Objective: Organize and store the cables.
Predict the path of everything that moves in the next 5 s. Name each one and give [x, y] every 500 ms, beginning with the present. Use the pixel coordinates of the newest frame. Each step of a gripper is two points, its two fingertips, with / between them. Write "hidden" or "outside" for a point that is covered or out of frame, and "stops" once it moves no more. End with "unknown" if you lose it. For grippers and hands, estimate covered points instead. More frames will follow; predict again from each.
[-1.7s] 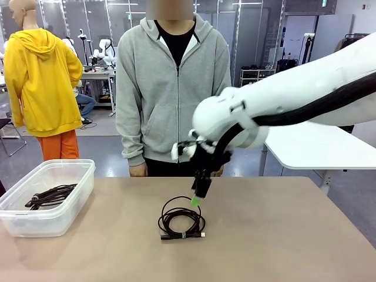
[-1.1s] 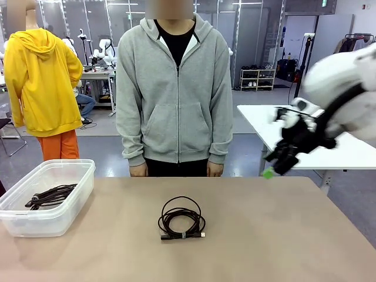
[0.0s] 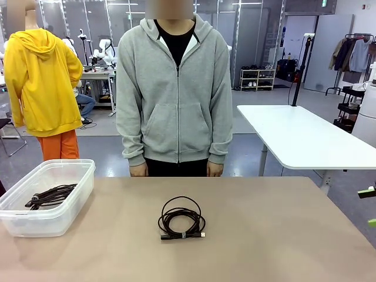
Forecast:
robot's left gripper: outside outside [26, 195]/[34, 171] [127, 224]/[126, 197] [141, 223]/[138, 197] [145, 232]/[143, 204] [175, 245]/[175, 218] [187, 245]/[183, 221] [190, 253]/[184, 229] [187, 250]/[182, 228] [187, 246]/[184, 232]

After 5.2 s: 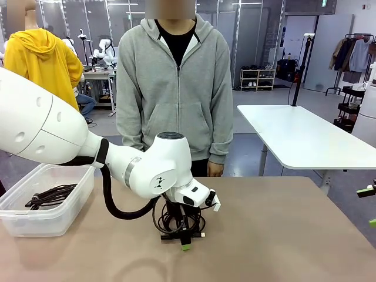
coiled black USB cable: [182, 221] [182, 223] [184, 218] [186, 209] [189, 200] [176, 189] [117, 164] [65, 167] [44, 167] [44, 168] [44, 176]
robot's left gripper: [186, 242]/[186, 240] [186, 241]/[186, 238] [189, 239]/[189, 236] [193, 217]/[193, 214] [191, 218]/[191, 215] [177, 206]/[177, 203] [112, 180]/[114, 177] [54, 185]/[56, 183] [42, 179]/[43, 177] [42, 180]/[43, 178] [35, 193]/[37, 190]

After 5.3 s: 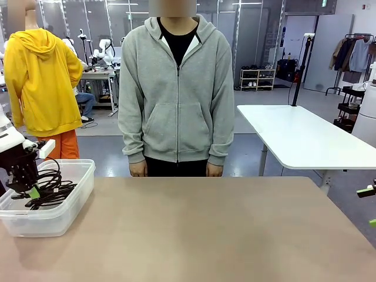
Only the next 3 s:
coiled black USB cable: [42, 183] [45, 193] stops
robot's left gripper: [35, 198]/[37, 195] [38, 207]/[46, 195] [35, 201]/[46, 186] [34, 193]/[46, 177] stops

